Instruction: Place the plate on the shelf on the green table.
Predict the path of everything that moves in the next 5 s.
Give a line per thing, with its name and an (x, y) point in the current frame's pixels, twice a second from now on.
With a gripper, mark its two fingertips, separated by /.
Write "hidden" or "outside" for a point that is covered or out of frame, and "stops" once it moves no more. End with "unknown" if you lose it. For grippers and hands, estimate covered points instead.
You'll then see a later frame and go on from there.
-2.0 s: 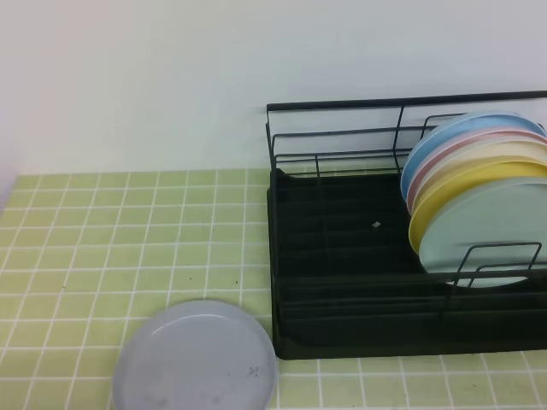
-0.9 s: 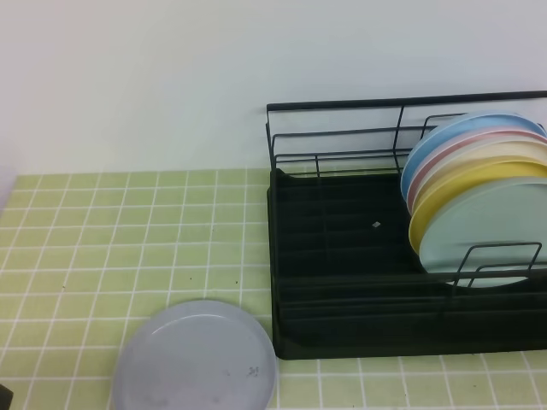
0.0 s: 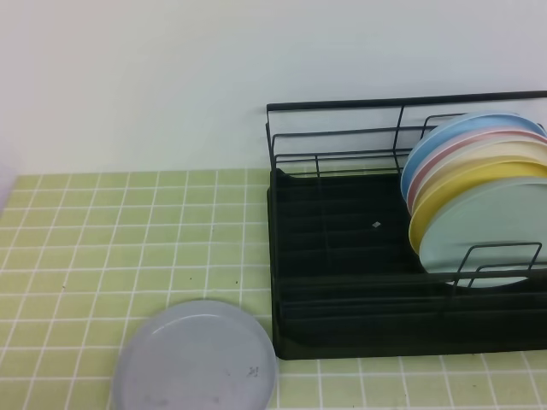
gray plate: (195, 366) (195, 366) (195, 366) (195, 366) (195, 366) (180, 361) (166, 355) (194, 356) stops
left gripper: outside outside (60, 378)/(72, 397) (60, 374)/(50, 350) (127, 313)/(114, 337) (143, 317)/(131, 342) (159, 320)/(149, 347) (163, 325)/(155, 355) (151, 302)/(141, 326) (151, 310)/(136, 335) (155, 314)/(137, 339)

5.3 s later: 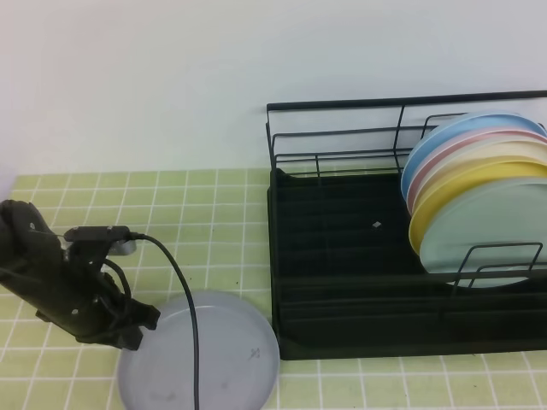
gray plate: (198, 358) (196, 347) (191, 287) (171, 208) (248, 183) (329, 176) (378, 174) (416, 174) (431, 173) (486, 169) (531, 189)
left gripper: (157, 317)/(138, 342) (154, 295)/(137, 315) (141, 236)/(128, 252) (106, 170)/(95, 179) (159, 142)/(150, 150) (221, 129)/(214, 137) (264, 124)/(256, 132) (297, 122)/(290, 131) (305, 142)/(297, 154) (301, 153)/(294, 170) (279, 151)/(274, 167)
right gripper: outside outside outside outside outside outside outside (515, 191)/(522, 207) (510, 179)/(517, 188) (536, 157)/(543, 166) outside

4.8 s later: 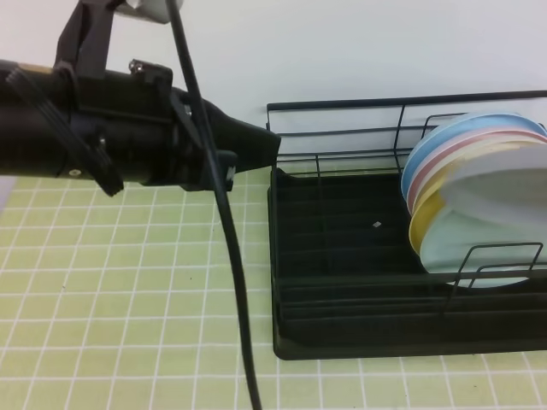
gray plate: (530, 185) (526, 194) (514, 204) (507, 205) (506, 196) (504, 223) (498, 235) (495, 245) stops
left gripper: (279, 143)/(274, 159) (276, 163)/(271, 178) (267, 177)/(262, 192) (263, 181)/(258, 196) (263, 181)/(258, 196) (264, 184)/(259, 198) (264, 187)/(258, 202) (265, 190)/(259, 205) (255, 216)/(248, 236) (209, 269)/(196, 316) (162, 323)/(144, 396)

